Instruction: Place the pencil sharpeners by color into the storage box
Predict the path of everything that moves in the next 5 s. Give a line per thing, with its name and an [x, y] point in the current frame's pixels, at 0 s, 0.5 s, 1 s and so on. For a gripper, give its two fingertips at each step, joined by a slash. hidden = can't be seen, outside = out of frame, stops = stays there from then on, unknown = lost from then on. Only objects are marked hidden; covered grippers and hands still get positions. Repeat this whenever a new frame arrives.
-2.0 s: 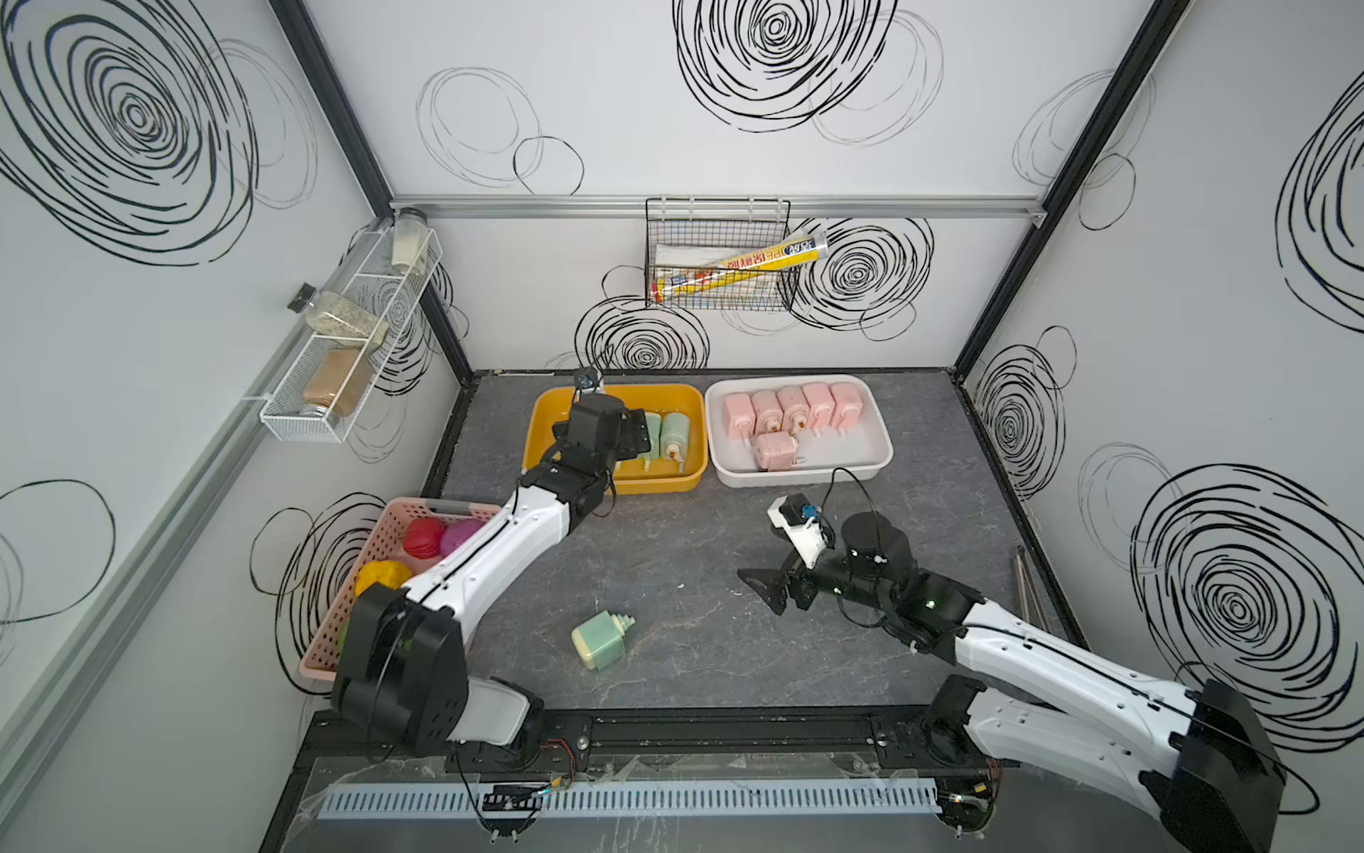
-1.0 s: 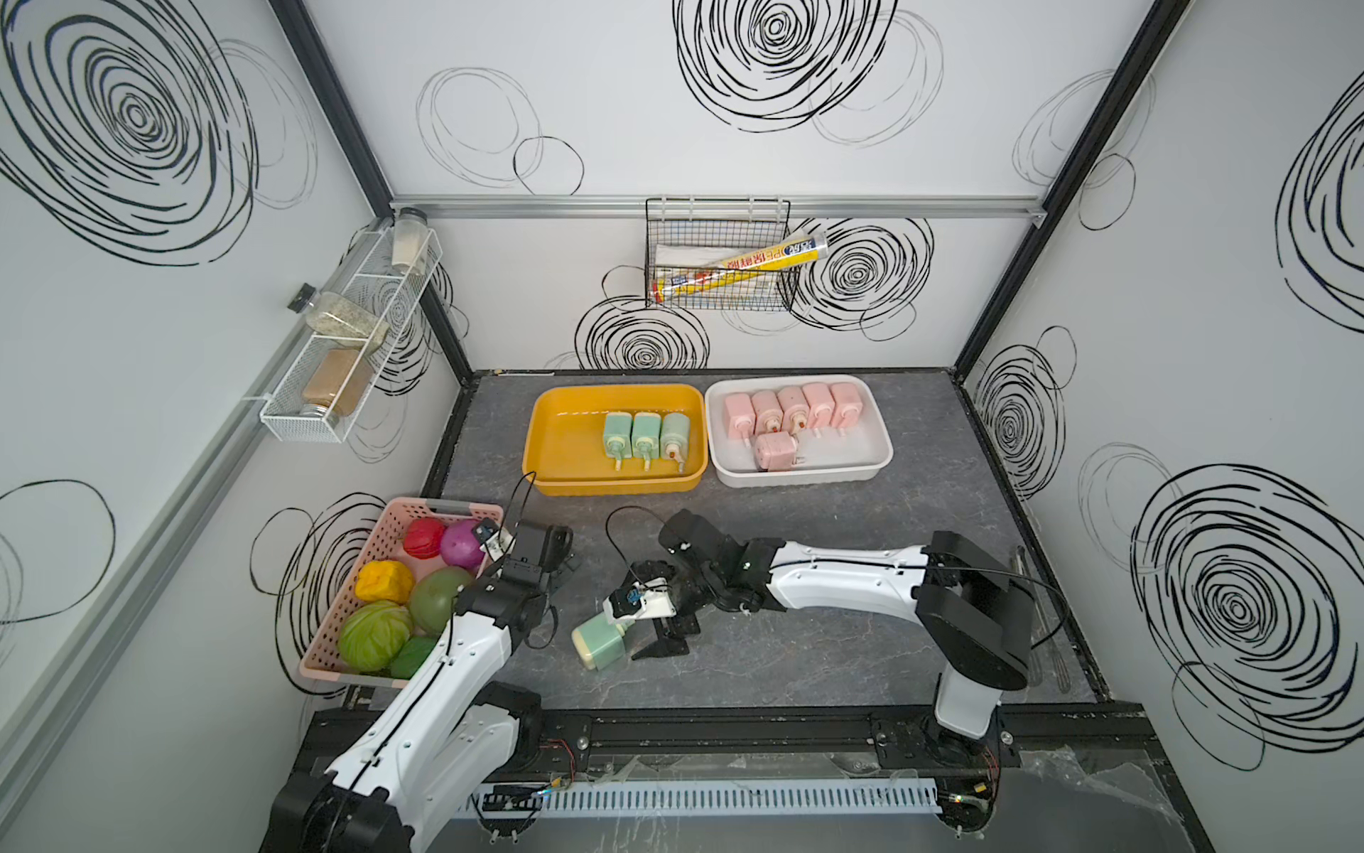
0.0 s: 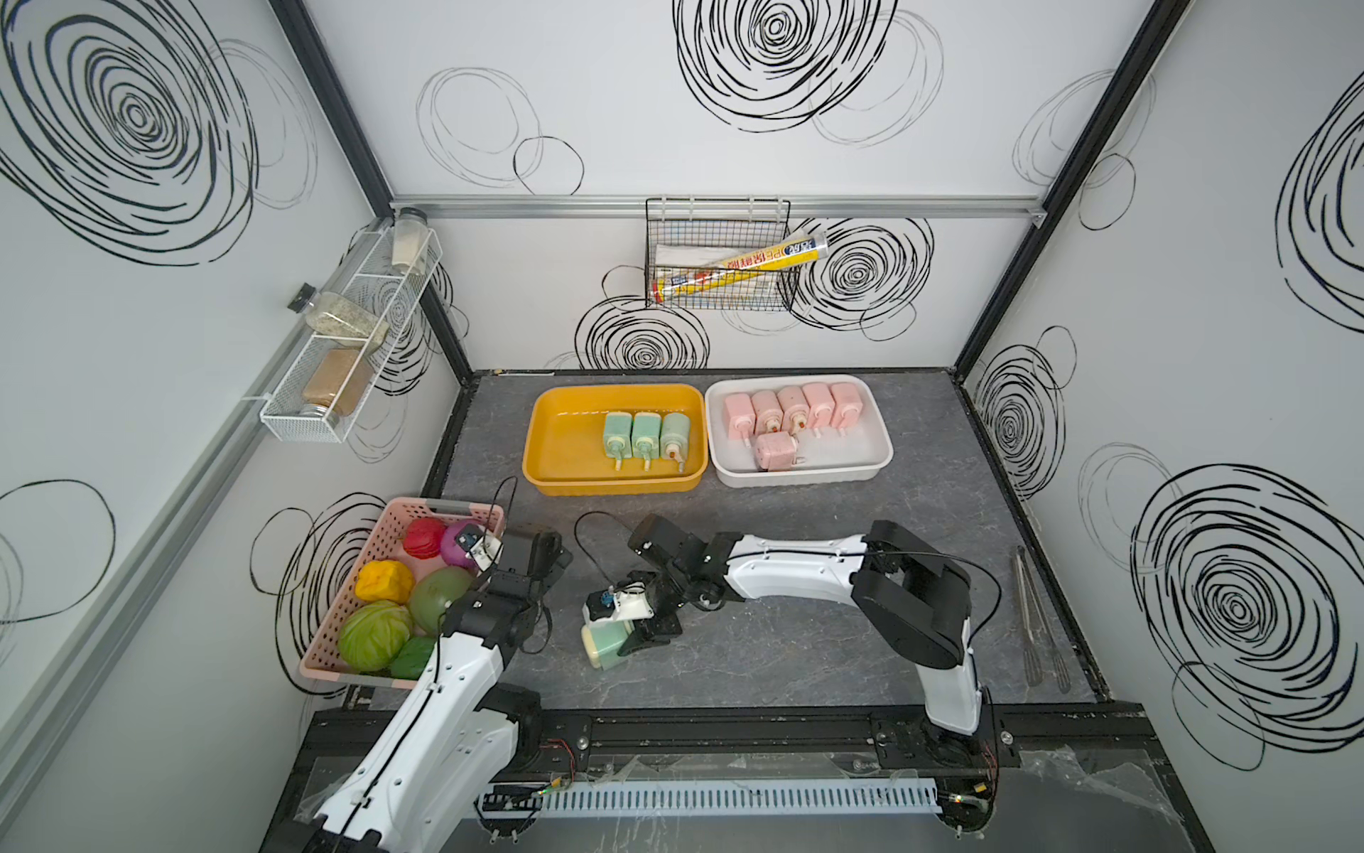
green pencil sharpener: [607, 638] [677, 574] [710, 545] [716, 541] [717, 540] [720, 541] [723, 543] [725, 547] [726, 550] hidden hidden
left gripper: [548, 578]/[569, 550] [607, 573]/[606, 541] [643, 578]/[634, 543] [662, 586]/[655, 550] [678, 582]/[670, 546] [687, 569]/[681, 534] [697, 556]/[693, 522] [708, 557]/[706, 521] [740, 571]/[743, 536] [754, 577]/[762, 545] [754, 576]/[765, 546]
right gripper: [590, 610]/[620, 655] [671, 557]/[690, 595] [707, 533]/[719, 570] [712, 531]/[717, 567] [712, 536]/[708, 568] [712, 548]/[720, 581] [712, 559]/[732, 595] [732, 551]/[757, 590] [758, 543]/[778, 587] [772, 542]/[791, 586] [774, 542]/[794, 586]

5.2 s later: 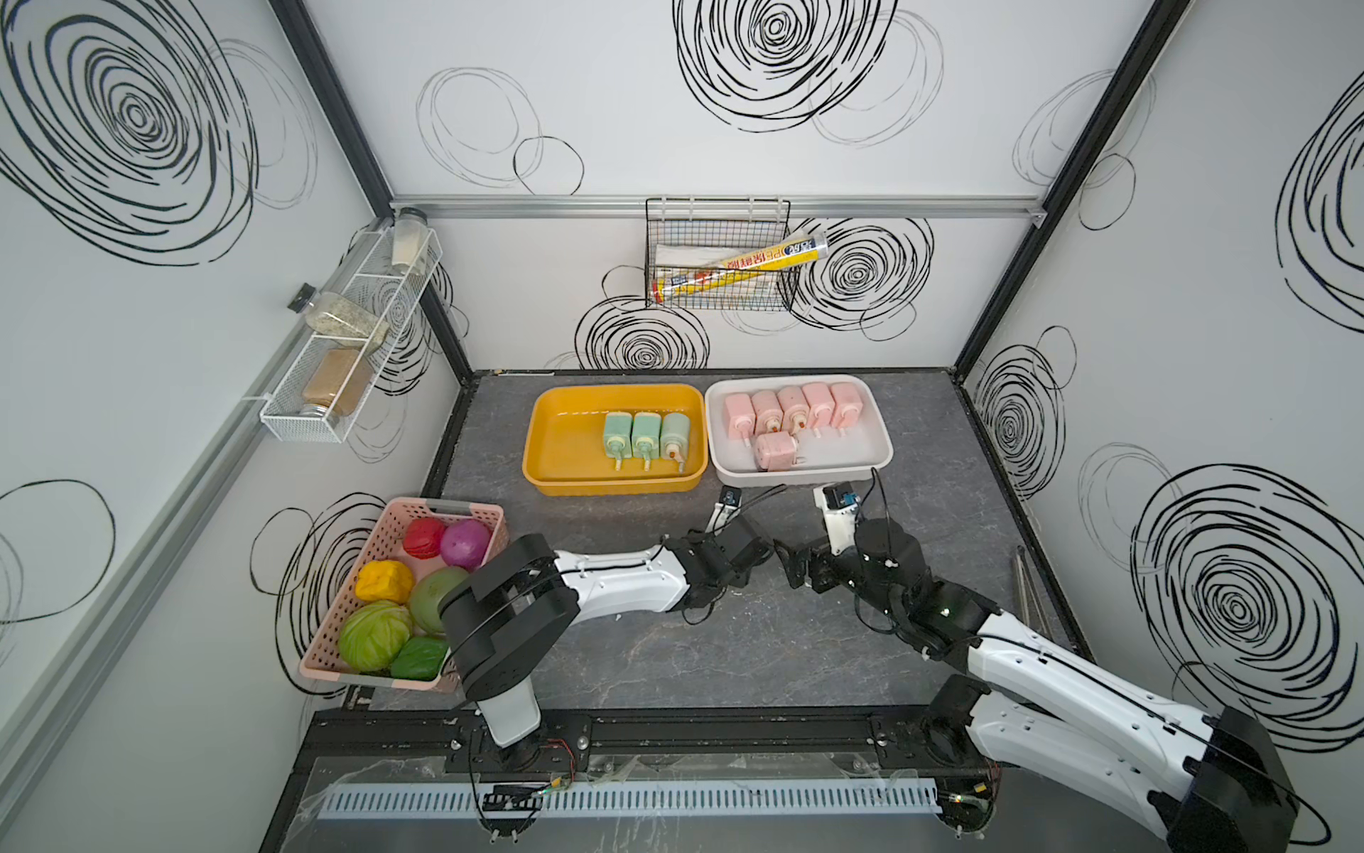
green pencil sharpener: hidden hidden hidden [641, 473] [587, 437] [568, 418] [570, 425] [585, 430] stops
left gripper: [752, 576]/[765, 546] [739, 570]/[751, 538] [715, 551]/[723, 519] [650, 500]/[654, 472] [597, 465]/[601, 437] [579, 445]/[581, 414] [579, 449]/[581, 418] [592, 449]/[594, 420] [598, 449]/[600, 421] [599, 450]/[601, 422] [592, 470]/[589, 437]
right gripper: [774, 542]/[795, 586] [767, 548]/[793, 595] [759, 549]/[789, 599] [755, 535]/[783, 586] [753, 527]/[778, 579] [754, 530]/[782, 582] [754, 528]/[782, 580] [754, 532]/[782, 581] [754, 533]/[782, 583] [754, 533]/[782, 584] [809, 504]/[821, 550]

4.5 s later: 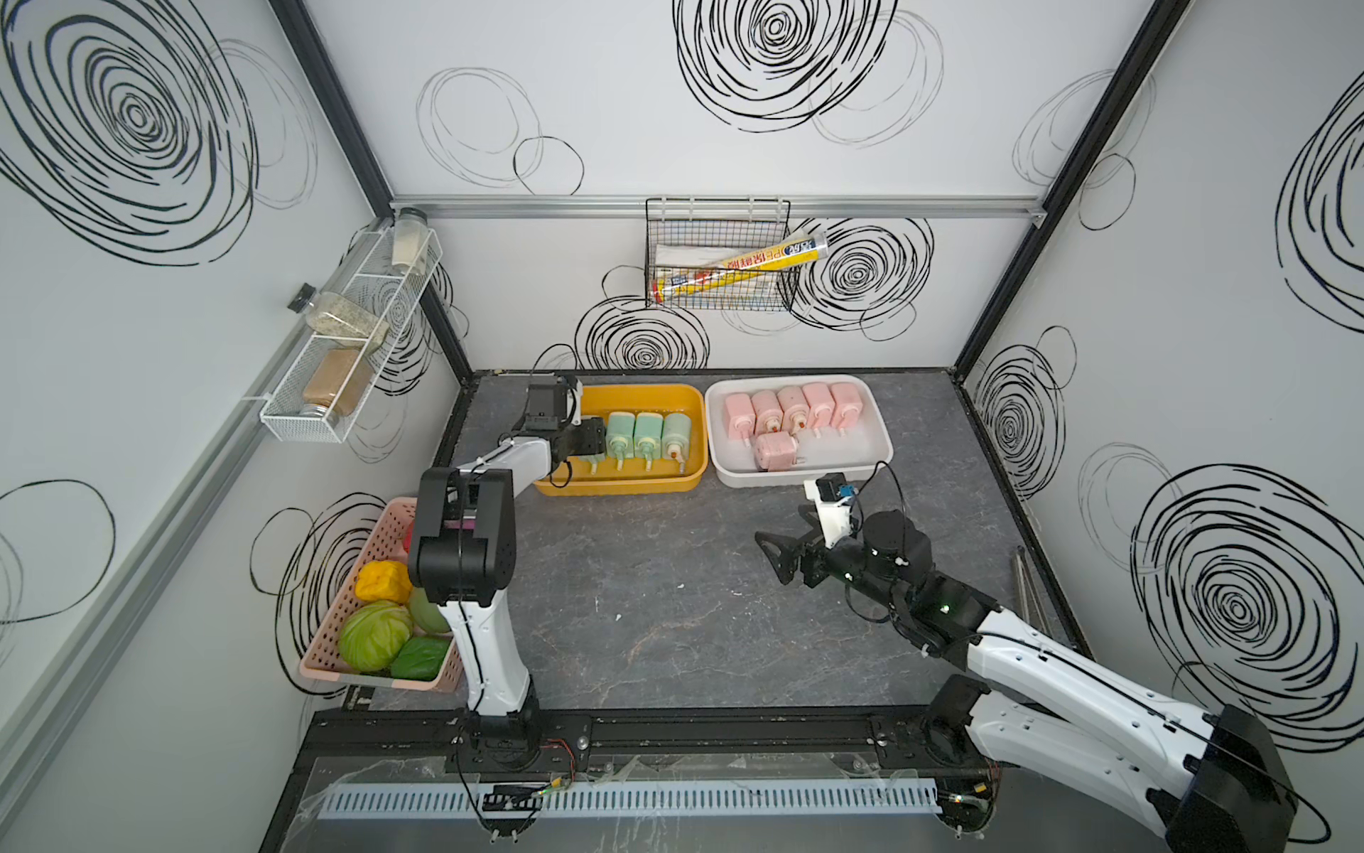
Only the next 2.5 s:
left gripper: [599, 450]/[601, 422] [592, 470]/[589, 437] [586, 491]/[576, 452] [581, 509]/[571, 469] [584, 517]/[578, 479] [590, 516]/[586, 473]
right gripper: [754, 533]/[782, 584] [809, 504]/[821, 550] [864, 476]/[859, 515] [906, 464]/[890, 498] [909, 476]/[896, 506] [895, 480]/[887, 510]

